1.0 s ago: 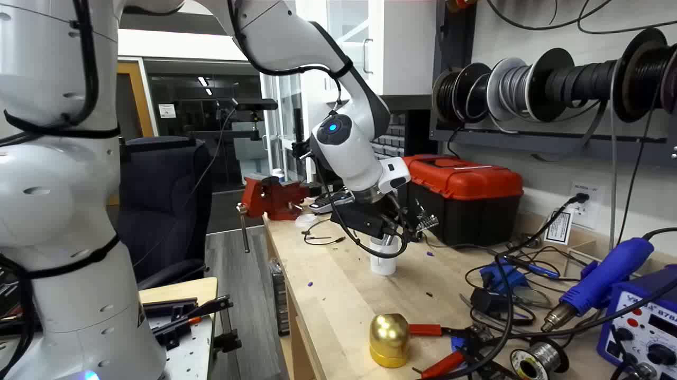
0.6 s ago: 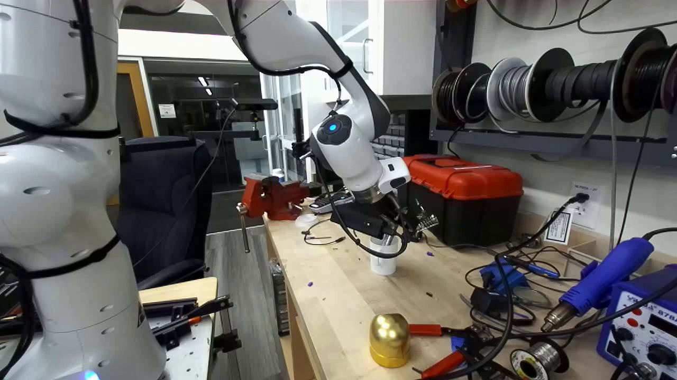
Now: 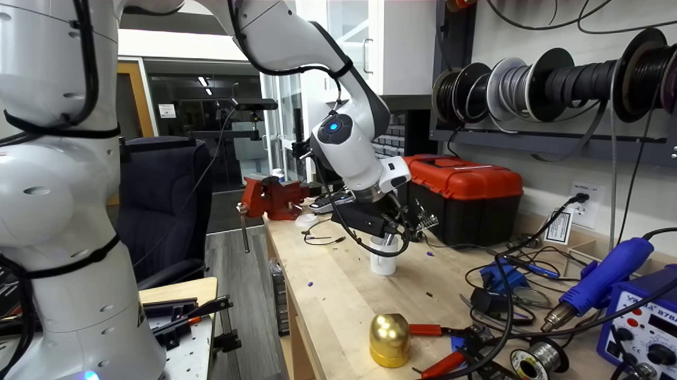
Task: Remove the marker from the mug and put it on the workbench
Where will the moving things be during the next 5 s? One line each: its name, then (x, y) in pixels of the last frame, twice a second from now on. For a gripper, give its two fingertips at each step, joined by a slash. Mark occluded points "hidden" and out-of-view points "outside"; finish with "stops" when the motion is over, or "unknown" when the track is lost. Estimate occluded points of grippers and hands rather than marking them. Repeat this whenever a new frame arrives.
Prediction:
black and gray marker: (386, 246) (386, 246) (386, 246) (386, 246) (388, 244) (389, 237) (394, 228) (399, 222) (400, 215) (397, 208) (389, 204)
gripper: (410, 233)/(382, 225) (412, 226)/(383, 219) (412, 226)/(383, 220) (406, 228)/(389, 224) (401, 227)/(394, 225) (398, 223)/(391, 222) (404, 215)/(396, 215) (410, 205)/(402, 206) (410, 196)/(402, 197) (406, 191)/(399, 192) (404, 180)/(397, 180)

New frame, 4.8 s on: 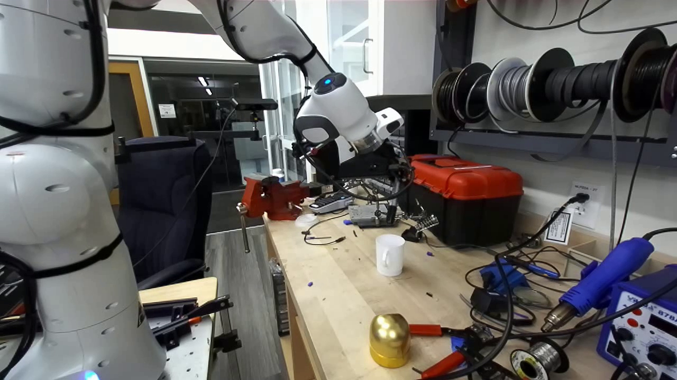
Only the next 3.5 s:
black and gray marker: (394, 204) (381, 205) (368, 214) (357, 226) (346, 238) (336, 249) (326, 246) (325, 245)
gripper: (405, 185)/(398, 185) (397, 186)/(390, 184) (384, 204)/(378, 201) (371, 214)/(365, 210) (358, 224)/(352, 220) (353, 233)/(343, 225) (358, 234)/(338, 220) (359, 234)/(338, 219)

